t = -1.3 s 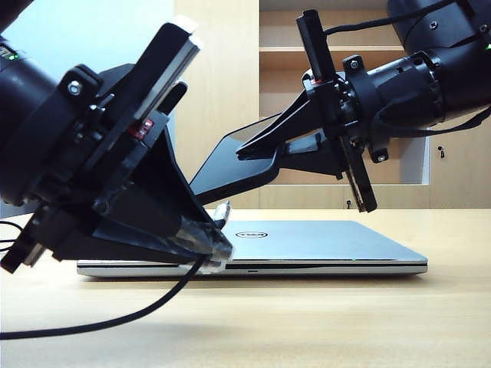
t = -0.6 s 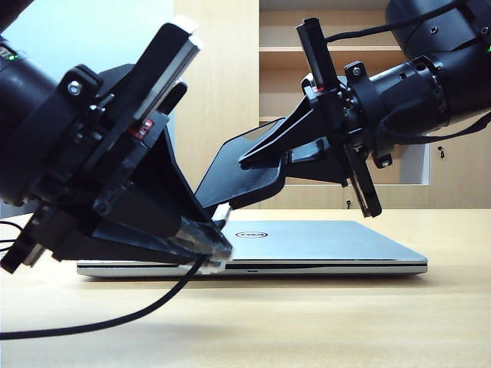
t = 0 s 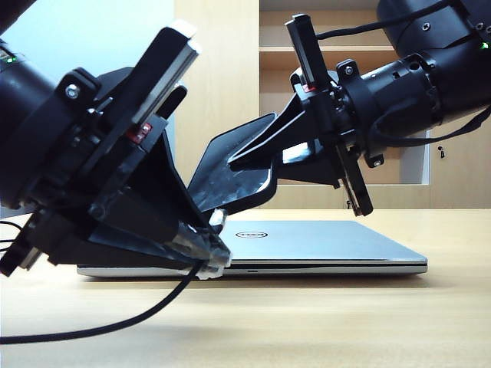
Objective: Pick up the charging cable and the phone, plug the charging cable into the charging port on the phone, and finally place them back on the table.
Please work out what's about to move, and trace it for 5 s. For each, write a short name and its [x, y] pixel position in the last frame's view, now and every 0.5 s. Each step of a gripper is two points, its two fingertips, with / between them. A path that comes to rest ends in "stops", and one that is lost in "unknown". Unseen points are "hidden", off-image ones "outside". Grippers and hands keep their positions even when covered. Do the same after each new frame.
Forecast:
black smartphone: [232, 169] [242, 176] [284, 168] [379, 163] [450, 170] [450, 213] [456, 236] [460, 247] [458, 254] stops
black charging cable: [129, 322] [137, 331] [158, 319] [200, 300] [231, 289] [229, 301] [228, 304] [226, 304] stops
robot's left gripper: [223, 264]/[227, 260] [210, 271]/[248, 240] [244, 205]/[256, 193] [249, 87]/[252, 85] [187, 56]/[189, 54] [184, 60]/[186, 58] [184, 60]/[186, 58] [184, 61]/[186, 58] [154, 40]/[156, 38] [93, 40]/[95, 38] [71, 109]/[73, 108]
robot's right gripper: [231, 165]/[234, 171] [235, 180]/[238, 185] [279, 161]/[282, 166] [402, 171]/[405, 175] [439, 168]/[442, 171] [448, 224]/[452, 227] [452, 230]/[474, 245] [475, 202]/outside [484, 128]/[484, 129] outside [447, 29]/[448, 30]

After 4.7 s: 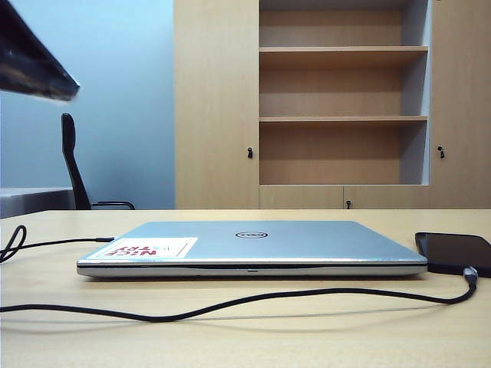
robot's left gripper: [70, 90]/[72, 87] [76, 112]/[78, 111] [75, 156]/[77, 155] [72, 113]/[74, 112] outside outside outside stops
robot's right gripper: outside [460, 64]/[461, 65] [469, 96]/[470, 96] [469, 96]/[470, 96] [469, 96]/[470, 96] [469, 96]/[470, 96] [469, 96]/[470, 96] [469, 96]/[470, 96] [469, 96]/[470, 96] outside outside

